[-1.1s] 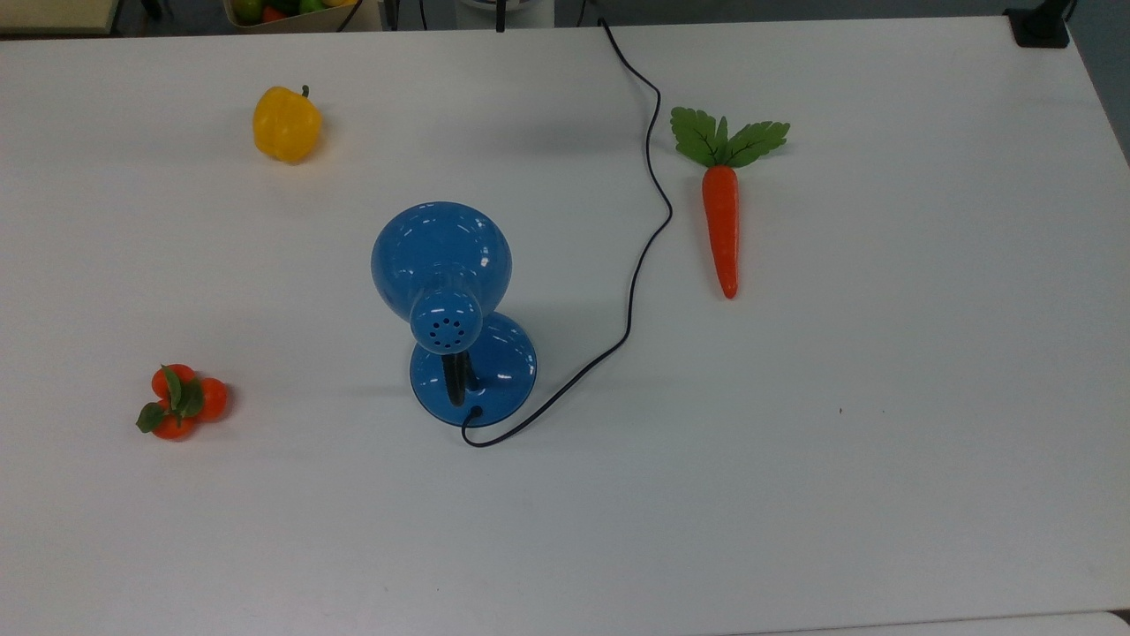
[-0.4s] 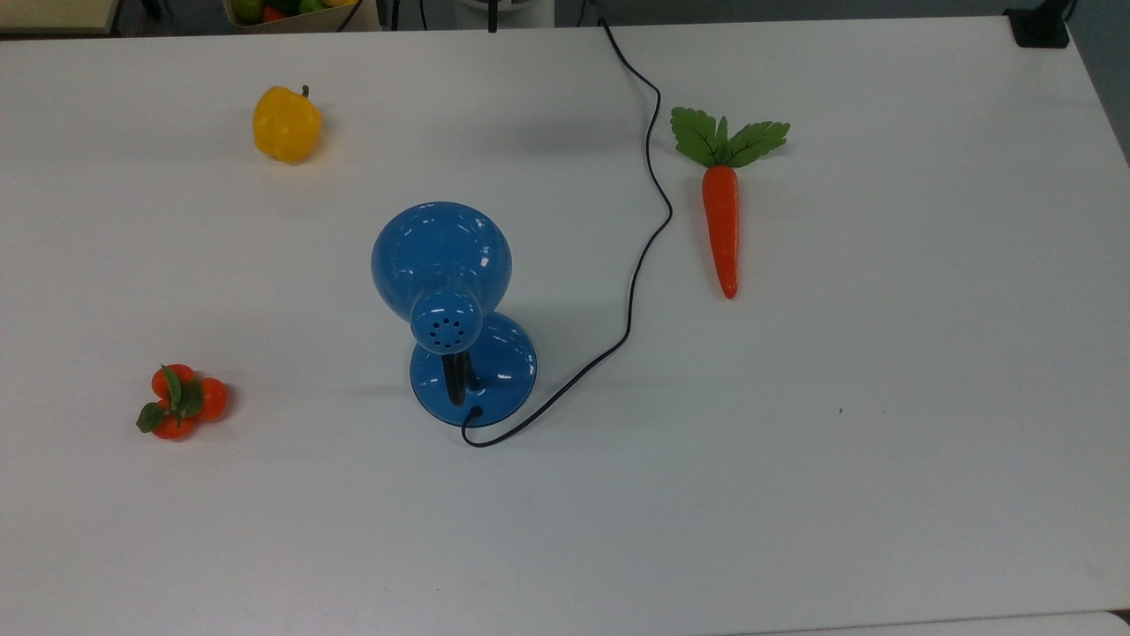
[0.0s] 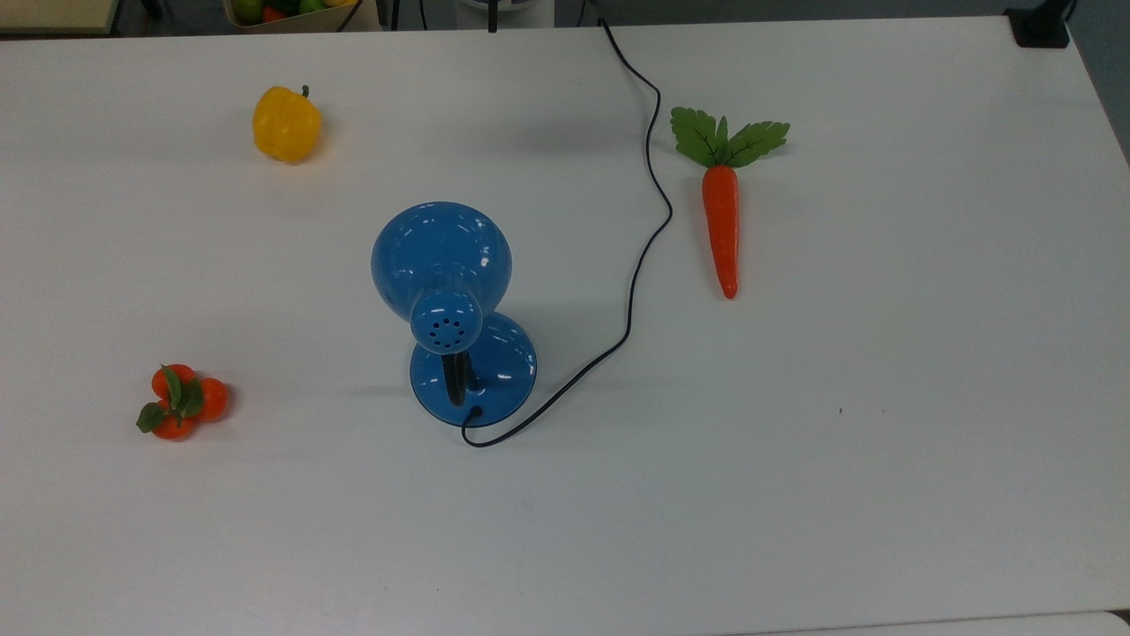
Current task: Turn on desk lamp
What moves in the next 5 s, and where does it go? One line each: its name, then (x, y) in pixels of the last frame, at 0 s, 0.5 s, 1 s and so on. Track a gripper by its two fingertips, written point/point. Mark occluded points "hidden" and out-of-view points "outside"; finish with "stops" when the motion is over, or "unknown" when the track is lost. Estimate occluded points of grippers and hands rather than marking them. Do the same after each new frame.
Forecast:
black robot gripper: (383, 28)/(493, 30) (386, 33)/(480, 35) (429, 39)/(441, 39) (429, 52)/(438, 52) (426, 132)/(433, 132) (433, 210)/(440, 210) (440, 264)/(447, 264) (450, 292)/(457, 292) (461, 312)/(469, 312) (465, 317)/(472, 317) (468, 319)/(475, 319)

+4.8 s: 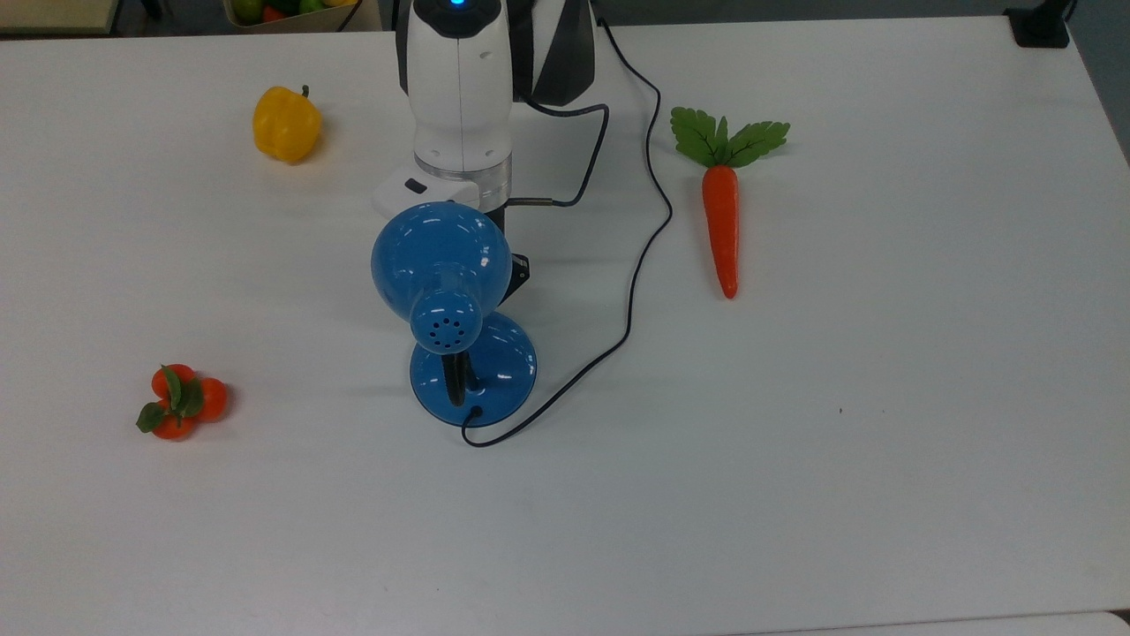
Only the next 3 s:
black robot gripper: (468, 318)/(475, 318) (468, 320)/(475, 320) (468, 325)/(475, 325) (468, 319)/(475, 319) (451, 214)/(458, 214) (421, 78)/(438, 79) (388, 48)/(459, 53)

